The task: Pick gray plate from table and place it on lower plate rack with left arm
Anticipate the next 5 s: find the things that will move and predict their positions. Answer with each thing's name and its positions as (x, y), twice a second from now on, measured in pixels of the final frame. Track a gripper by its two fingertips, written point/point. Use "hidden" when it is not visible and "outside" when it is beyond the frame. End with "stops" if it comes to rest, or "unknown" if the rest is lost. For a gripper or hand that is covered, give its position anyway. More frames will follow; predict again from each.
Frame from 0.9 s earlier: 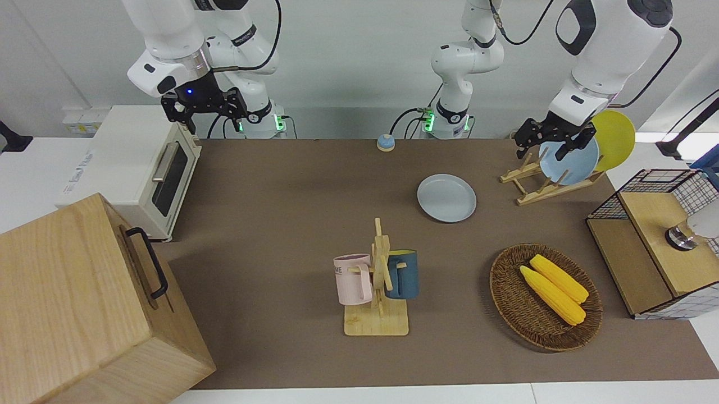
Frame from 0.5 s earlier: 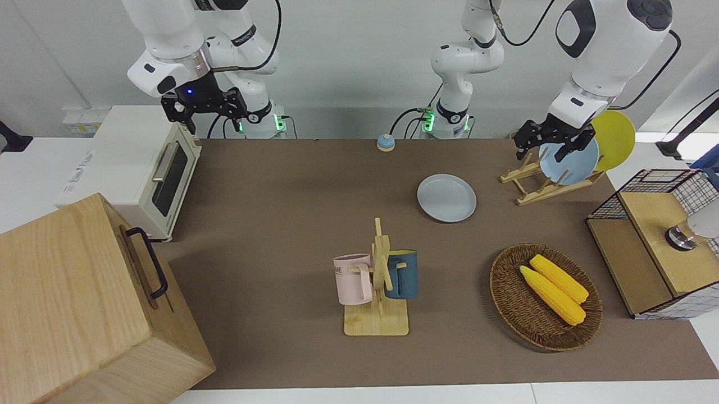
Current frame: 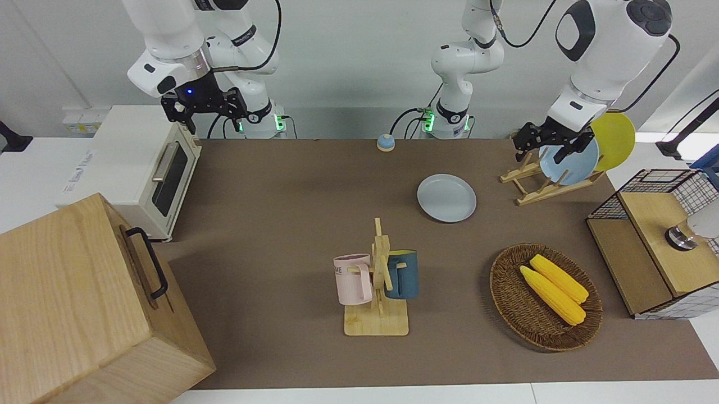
gray plate: (446, 198) (446, 198) (446, 198) (446, 198) (446, 198) (446, 198) (446, 198) (447, 195) (449, 193) (451, 189) (464, 168)
robot's left gripper: (519, 159)/(555, 160) (514, 159)/(548, 160) (504, 153)/(536, 153) (493, 156)/(524, 156) (479, 175)/(507, 175) (468, 185)/(495, 185) (461, 191)/(487, 192) (463, 194)/(480, 195) (471, 196)/(473, 196) (480, 187)/(481, 187) (496, 163)/(497, 163)

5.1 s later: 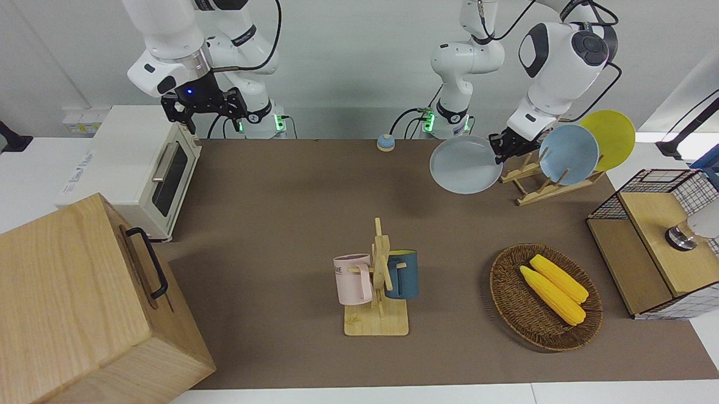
gray plate: (466, 165) (490, 163) (526, 157) (546, 155) (547, 160) (538, 167) stops
robot's left gripper: (498, 162)/(499, 162) (520, 156)/(521, 156) (557, 142)/(558, 142) (574, 135)/(575, 134) (573, 139)/(574, 139) (558, 149)/(559, 149) (553, 154)/(558, 151) (544, 158)/(565, 147) (533, 158)/(557, 149) (506, 157)/(539, 149) (504, 149)/(538, 149)

